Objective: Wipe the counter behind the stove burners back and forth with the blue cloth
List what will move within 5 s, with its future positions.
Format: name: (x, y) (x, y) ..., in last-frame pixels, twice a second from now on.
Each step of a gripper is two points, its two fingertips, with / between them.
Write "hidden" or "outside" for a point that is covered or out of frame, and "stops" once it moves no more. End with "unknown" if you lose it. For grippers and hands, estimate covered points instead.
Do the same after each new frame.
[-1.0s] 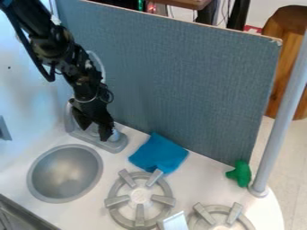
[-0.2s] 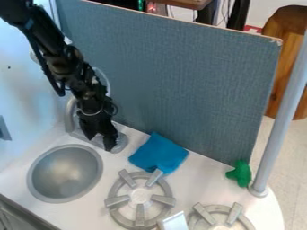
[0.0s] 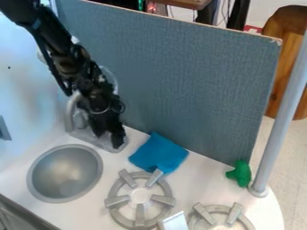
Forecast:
blue cloth: (159, 155) (159, 155) (159, 155) (159, 155) (159, 155) (162, 156) (173, 161) (193, 171) (185, 168) (171, 163) (159, 158)
black robot gripper: (98, 136)/(117, 147) (119, 139)/(136, 150) (134, 145)/(151, 156) (143, 149)/(160, 160) (165, 155)/(181, 168) (177, 158)/(192, 173) (189, 164)/(205, 180) (210, 174)/(227, 192) (202, 171)/(218, 188) (186, 165)/(202, 181) (172, 159)/(188, 173)

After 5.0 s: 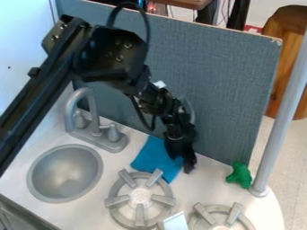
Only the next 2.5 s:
blue cloth: (159, 158) (144, 154) (144, 153) (165, 161) (194, 175) (190, 177)
black robot gripper: (172, 159)/(188, 173) (157, 153)/(172, 165) (156, 151)/(172, 162) (180, 161)/(195, 174) (210, 176)/(225, 191) (201, 182)/(216, 198)

